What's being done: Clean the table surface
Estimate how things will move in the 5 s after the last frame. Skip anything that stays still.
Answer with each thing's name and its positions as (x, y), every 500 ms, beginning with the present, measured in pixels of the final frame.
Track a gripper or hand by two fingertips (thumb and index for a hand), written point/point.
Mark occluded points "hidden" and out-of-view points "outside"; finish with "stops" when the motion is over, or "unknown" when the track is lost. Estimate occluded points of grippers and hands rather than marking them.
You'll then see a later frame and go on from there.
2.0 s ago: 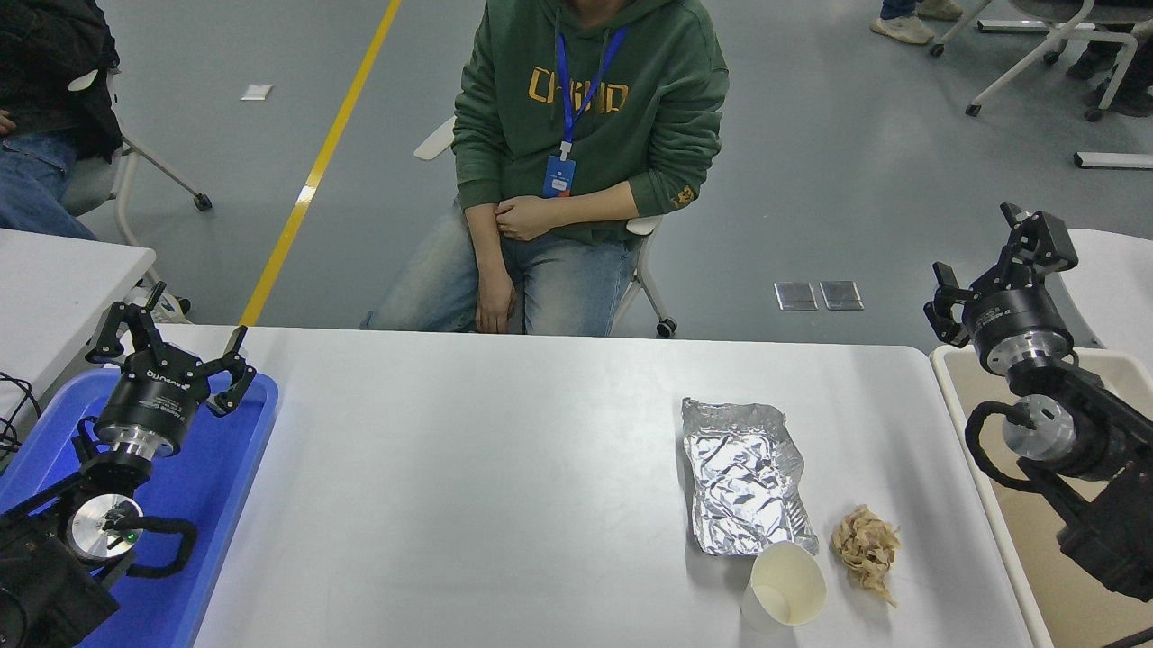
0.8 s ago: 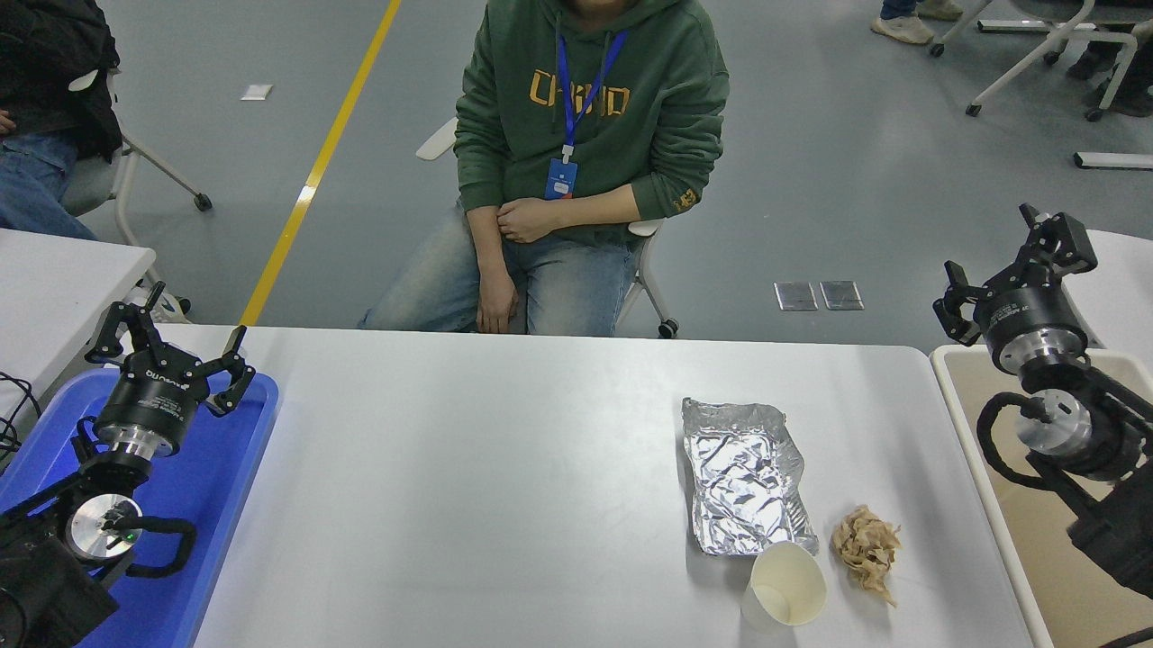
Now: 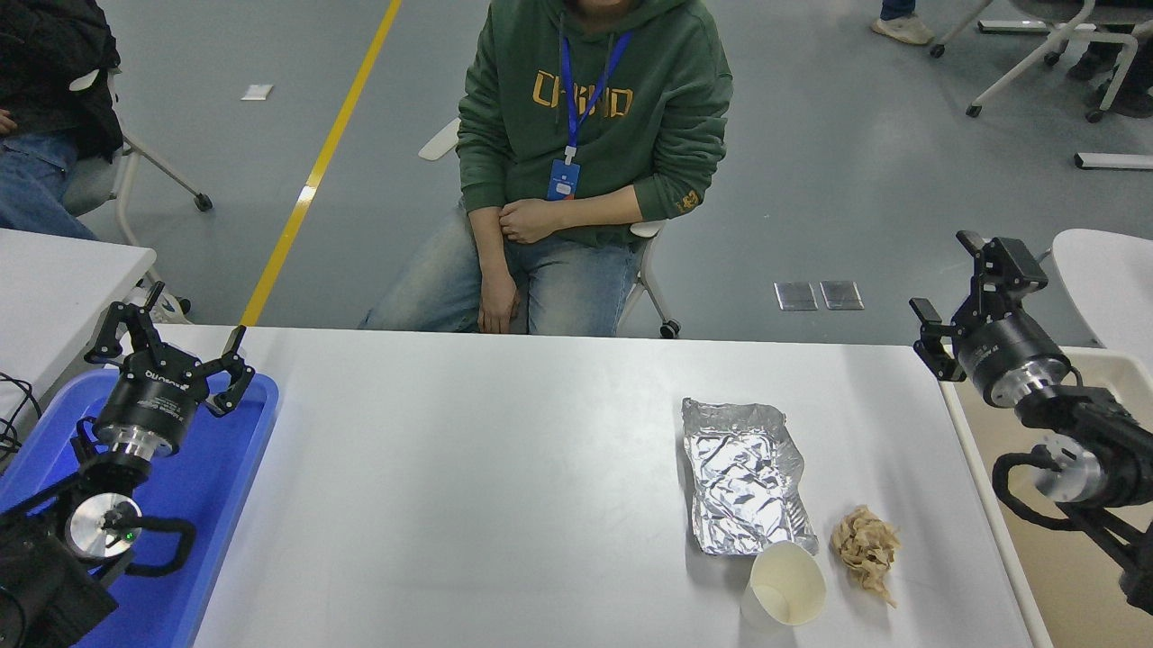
white paper cup: (782, 590) (782, 590) (782, 590) (782, 590) (782, 590) (782, 590) (782, 590) (782, 590) (789, 593) (819, 595) (882, 577)
robot's right gripper: (974, 228)/(923, 288) (919, 309)/(921, 364) (920, 457)/(962, 491) (919, 558)/(976, 593) (836, 593)/(890, 629) (812, 589)/(868, 619) (795, 581)/(854, 609) (776, 588)/(832, 609) (794, 594)/(794, 594) (811, 601)/(811, 601) (872, 589)/(872, 589)

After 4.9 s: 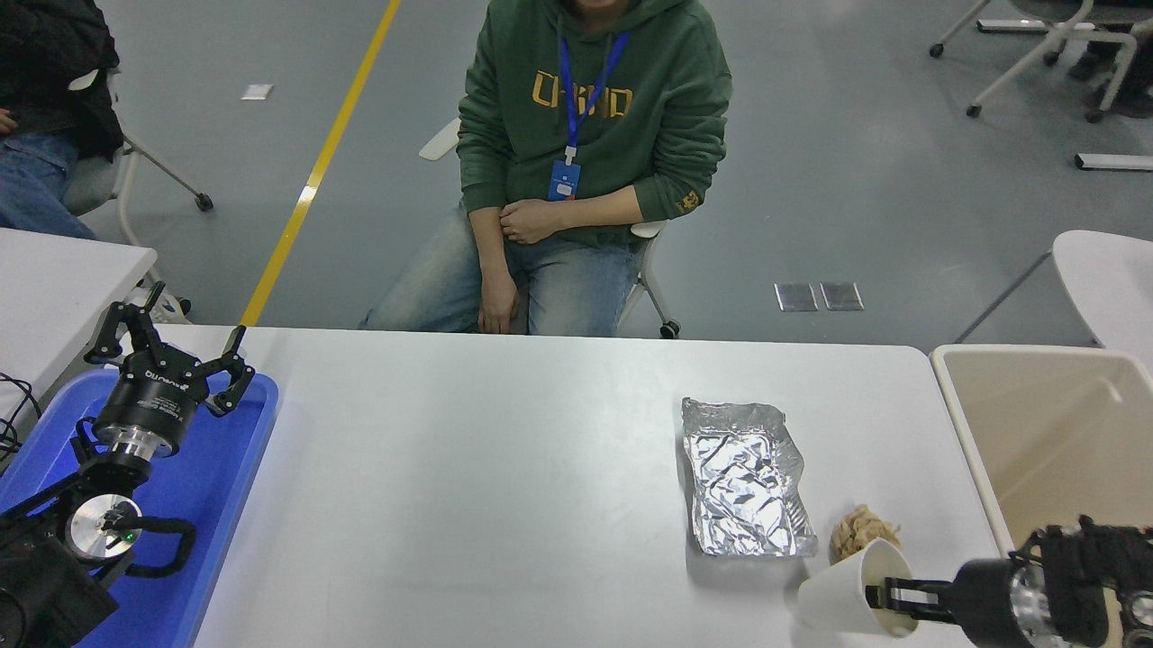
white paper cup: (858, 590) (982, 521) (1086, 427) (1135, 390) hidden hidden hidden (1125, 493) (1081, 500) hidden hidden
human hand on the right: (517, 202)/(501, 212) (517, 202)/(501, 212) (513, 197)/(497, 208) (560, 59)/(541, 58) (628, 22)/(617, 6) (661, 31)/(655, 9) stops
robot's right gripper: (853, 595)/(853, 595) (973, 536)/(973, 536) (1107, 429)/(1107, 429) outside outside outside outside (1130, 508)/(1130, 508) (1065, 494)/(1104, 537) (1061, 485)/(1108, 550) (1070, 470)/(1114, 535)

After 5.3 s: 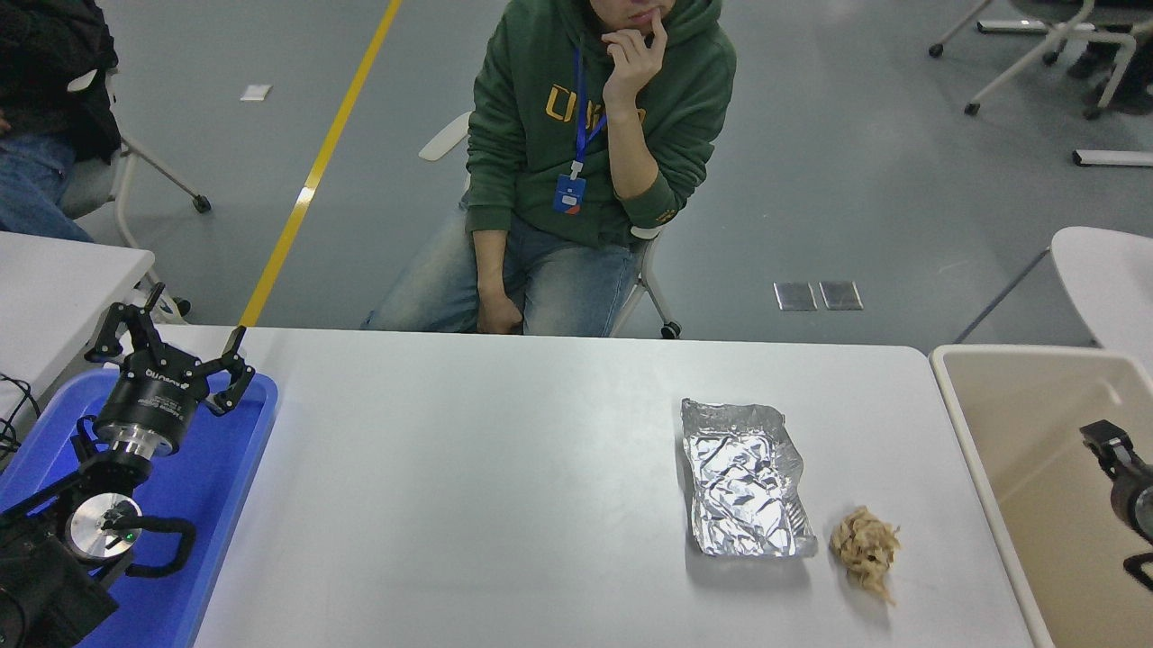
robot's right gripper: (1092, 442)/(1133, 508) (1025, 326)/(1031, 392) (923, 253)/(897, 317) (862, 254)/(818, 309) (843, 266)/(795, 317) (832, 272)/(784, 323) (803, 305)/(781, 362) (779, 359)/(795, 406) (779, 387)/(818, 418) (777, 442)/(830, 452) (760, 476)/(815, 473)

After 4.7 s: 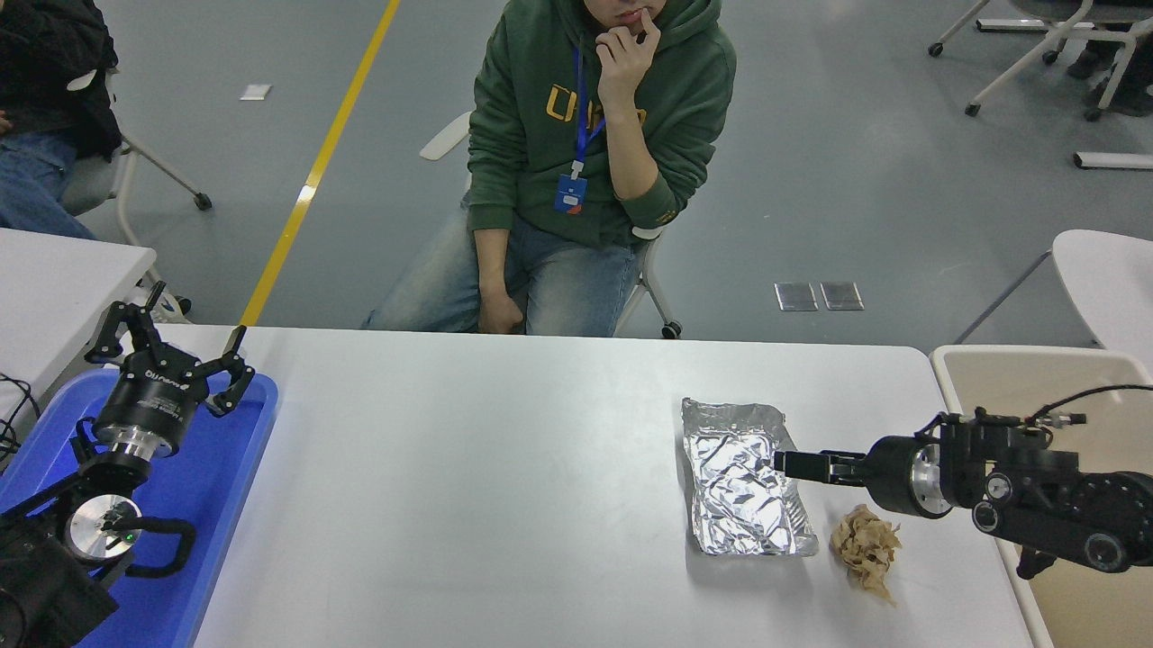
silver foil bag: (746, 479) (746, 479) (746, 479) (752, 479) (776, 499) (814, 466) (886, 425) (1000, 362) (1038, 346) (1091, 322) (1143, 347)
crumpled brown paper: (867, 549) (867, 549) (867, 549) (867, 549) (921, 538) stops
robot's right gripper: (770, 462)/(825, 465) (753, 480)/(809, 476) (755, 483)/(806, 476) (782, 479)/(787, 478) (797, 470)/(797, 470) (825, 441)/(825, 441) (893, 405)/(893, 405) (1007, 345)/(1007, 345) (1061, 326)/(1061, 326) (1125, 311)/(1125, 311) outside

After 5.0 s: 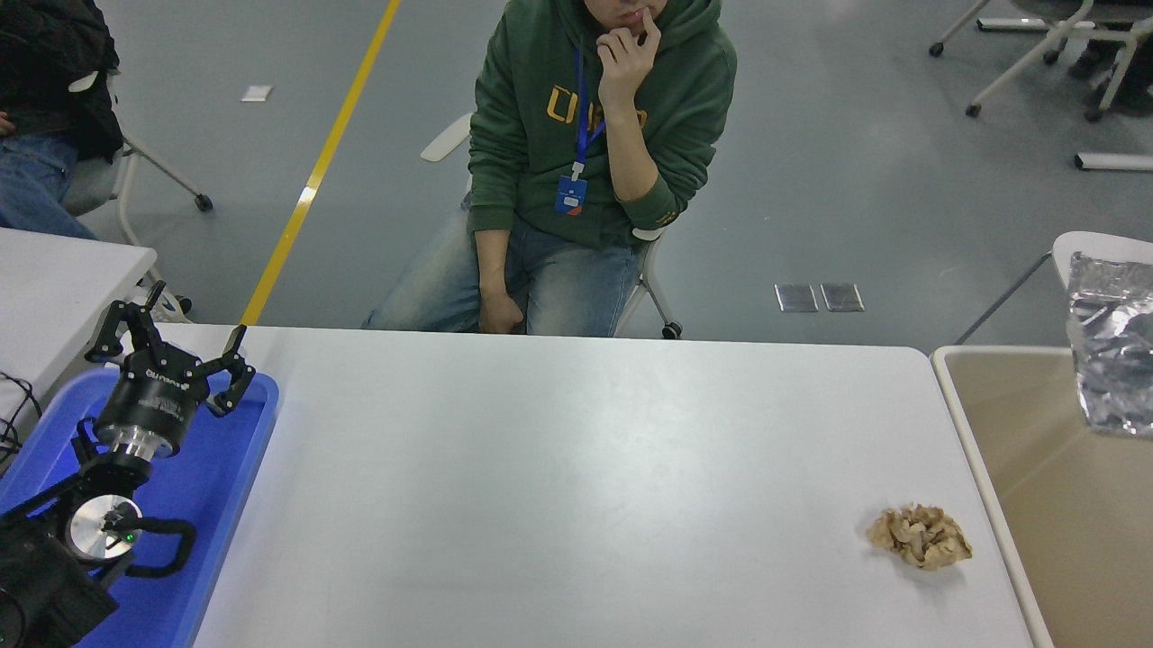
silver foil bag: (1144, 347) (1146, 413) (1102, 451) (1086, 475) (1050, 495) hidden hidden hidden hidden hidden hidden
robot's right gripper: outside outside outside (1143, 499)/(1143, 499) (1123, 465)/outside (1122, 450)/outside (1038, 410)/(1066, 473) (978, 329)/(962, 390) (858, 300)/(834, 357) (794, 293)/(759, 346) (778, 298)/(739, 349)

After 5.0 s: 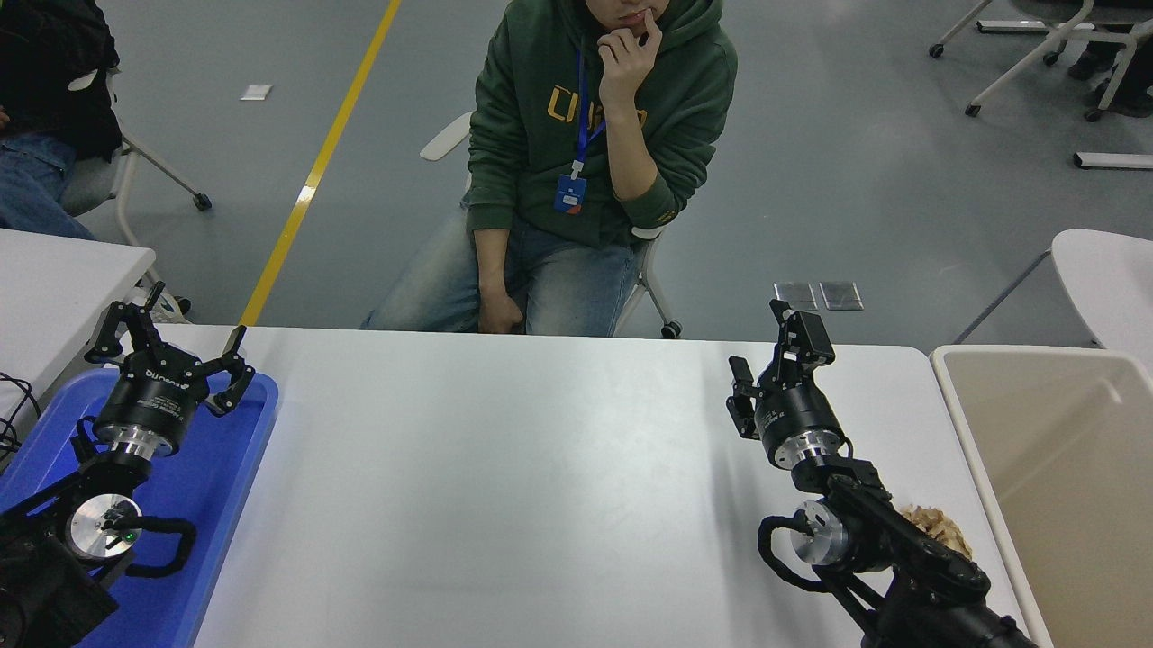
crumpled brown paper: (921, 538) (921, 538) (921, 538) (921, 538) (921, 538) (921, 538) (921, 538) (918, 537) (901, 535) (916, 526) (954, 504)
robot's right gripper: (778, 298)/(739, 349) (755, 318)/(728, 372) (794, 345)/(795, 396) (903, 358)/(922, 405) (928, 458)/(977, 469) (906, 504)/(959, 494) (889, 526)/(942, 507) (900, 543)/(954, 520) (875, 553)/(917, 534) (901, 535)/(901, 535) (933, 515)/(933, 515)

